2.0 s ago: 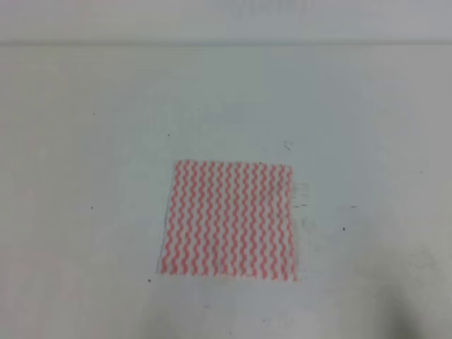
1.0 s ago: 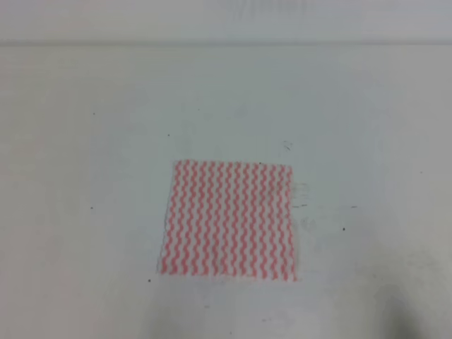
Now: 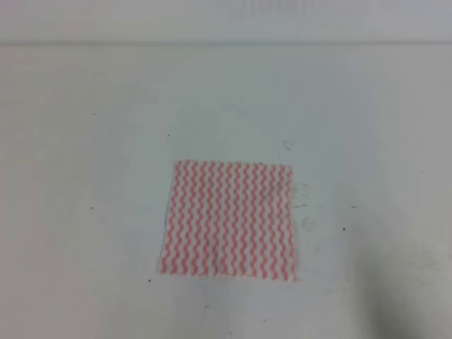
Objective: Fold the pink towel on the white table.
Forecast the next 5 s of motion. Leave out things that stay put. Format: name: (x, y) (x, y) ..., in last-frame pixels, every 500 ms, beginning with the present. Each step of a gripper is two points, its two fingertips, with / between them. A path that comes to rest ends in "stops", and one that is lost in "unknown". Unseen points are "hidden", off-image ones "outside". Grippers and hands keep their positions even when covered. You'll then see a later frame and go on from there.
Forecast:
left gripper: outside outside (68, 210)/(63, 244) (103, 215)/(99, 249) (137, 219)/(135, 253) (152, 221)/(150, 256) stops
right gripper: outside outside outside outside (281, 249)/(289, 267) (276, 249)/(284, 270) (271, 243)/(276, 266) (268, 241)/(274, 263) (268, 243)/(274, 265) (267, 245)/(274, 267) (267, 247)/(275, 269)

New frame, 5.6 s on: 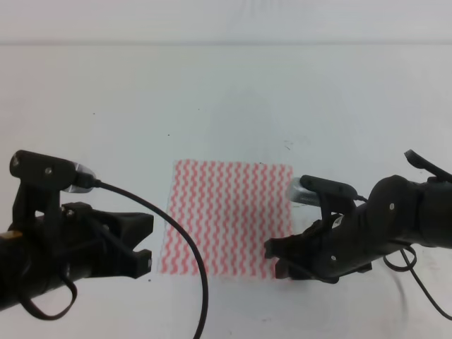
pink zigzag towel: (230, 220) (230, 220) (230, 220) (230, 220) (229, 218) (227, 212) (227, 207) stops
left gripper: (153, 222)/(150, 258) (153, 222)/(150, 258) (153, 222)/(150, 258) (153, 222)/(150, 259) (152, 222)/(150, 260) (152, 221)/(149, 264) (152, 221)/(160, 258) (150, 228)/(169, 257) (150, 251)/(159, 281) (154, 258)/(157, 287) (156, 260)/(156, 286)
right gripper: (266, 249)/(276, 272) (266, 251)/(279, 275) (267, 252)/(282, 276) (268, 250)/(285, 273) (267, 238)/(282, 260) (264, 216)/(277, 234) (263, 202)/(275, 218) (262, 199)/(275, 214) stops

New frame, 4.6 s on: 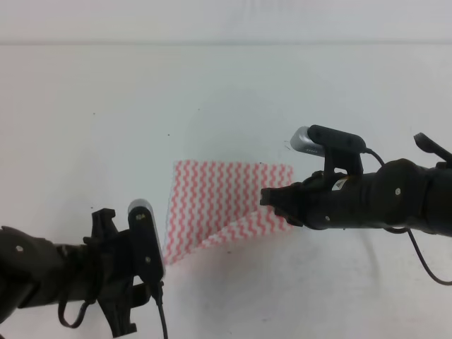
pink zigzag towel: (227, 205) (227, 205) (228, 203) (229, 201) (230, 201) (230, 201) (231, 199) (232, 196) (232, 194) stops
left gripper: (155, 259)/(157, 287) (156, 261)/(156, 285) (162, 257)/(162, 277) (167, 252)/(167, 271) (171, 246)/(171, 259) (170, 239)/(171, 247) (172, 219)/(173, 225) (175, 198)/(176, 204) (177, 187)/(177, 193) (177, 182)/(177, 188) (176, 180)/(176, 186)
right gripper: (261, 196)/(275, 211) (261, 198)/(275, 213) (262, 195)/(275, 208) (262, 190)/(275, 203) (262, 190)/(275, 204) (262, 191)/(275, 204) (262, 191)/(275, 204) (264, 186)/(276, 198) (267, 176)/(279, 188) (267, 172)/(279, 184) (265, 173)/(278, 185)

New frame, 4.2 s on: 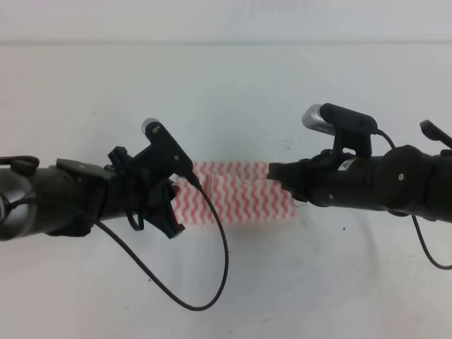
left gripper: (177, 184)/(178, 189) (176, 182)/(177, 187) (175, 180)/(176, 186) (174, 178)/(175, 184) (174, 179)/(175, 185) (174, 182)/(175, 189) (175, 174)/(176, 180) (175, 172)/(176, 177) (173, 174)/(174, 179) (172, 178)/(173, 184) (173, 179)/(174, 185)
right gripper: (268, 172)/(280, 184) (266, 172)/(278, 185) (264, 173)/(277, 186) (263, 174)/(276, 186) (263, 175)/(276, 188) (262, 178)/(276, 190) (260, 171)/(273, 183) (261, 165)/(274, 179) (262, 162)/(275, 176) stops

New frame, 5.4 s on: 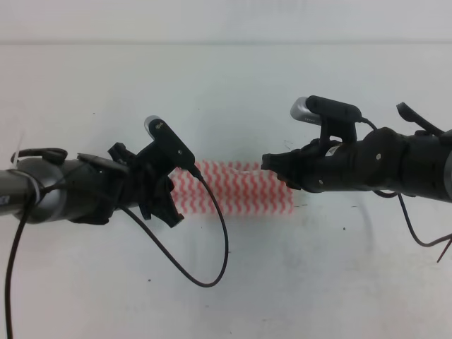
left gripper: (174, 179)/(174, 185) (174, 179)/(174, 185) (176, 167)/(177, 172) (178, 167)/(178, 173) (179, 171)/(179, 177) (179, 173)/(180, 178) (178, 171)/(182, 181) (167, 155)/(182, 169) (168, 125)/(184, 130) (174, 151)/(189, 160) (177, 161)/(192, 172)

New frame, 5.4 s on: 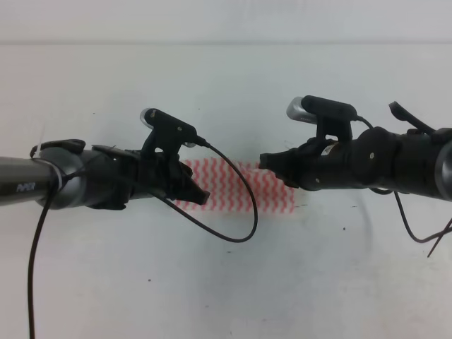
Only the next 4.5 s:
pink zigzag towel: (234, 186) (234, 186) (234, 186) (234, 186) (234, 186) (234, 186) (234, 186) (234, 187) (238, 187) (243, 188)
left gripper: (177, 162)/(192, 172) (177, 162)/(192, 173) (177, 162)/(193, 173) (176, 146)/(191, 155) (181, 160)/(197, 171) (186, 174)/(203, 186) (189, 171)/(206, 182) (186, 166)/(202, 176) (182, 175)/(198, 187) (188, 170)/(203, 181)
right gripper: (260, 161)/(274, 174) (263, 156)/(278, 172) (265, 151)/(281, 169) (273, 146)/(288, 165) (262, 162)/(279, 182) (251, 179)/(269, 199) (255, 180)/(273, 200) (261, 164)/(276, 185) (263, 150)/(275, 172) (272, 152)/(283, 176)

